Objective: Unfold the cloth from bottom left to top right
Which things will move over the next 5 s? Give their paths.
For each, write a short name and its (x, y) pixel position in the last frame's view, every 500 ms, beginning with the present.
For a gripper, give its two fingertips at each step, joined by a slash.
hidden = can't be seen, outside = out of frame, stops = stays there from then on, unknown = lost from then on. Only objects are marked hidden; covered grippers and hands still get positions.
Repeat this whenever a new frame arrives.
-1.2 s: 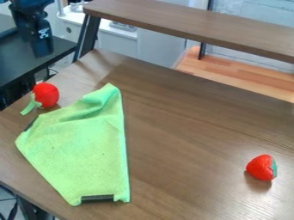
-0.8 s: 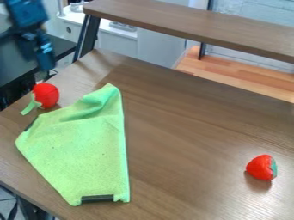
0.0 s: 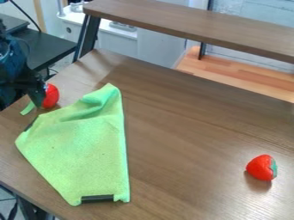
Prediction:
green cloth: (82, 146) (82, 146) (82, 146) (82, 146) (82, 146) (82, 144) (83, 142) (92, 142) (100, 141) (110, 134) (123, 134)
black robot gripper: (39, 106)/(9, 104) (36, 114)/(7, 111) (34, 120)/(5, 118) (36, 127)/(8, 124) (31, 134)/(20, 131) (37, 123)/(27, 120) (42, 112)/(35, 110) (78, 103)/(72, 102) (117, 89)/(110, 88) (150, 88)/(143, 88) (176, 84)/(168, 85)

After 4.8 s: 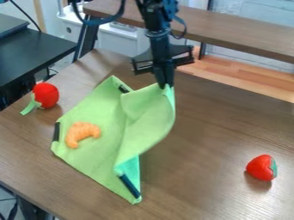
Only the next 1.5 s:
green cloth: (115, 130) (132, 137) (133, 137) (137, 136)
black robot gripper: (170, 88)/(163, 89) (184, 81)/(175, 83) (196, 81)/(182, 85) (209, 81)/(179, 90)

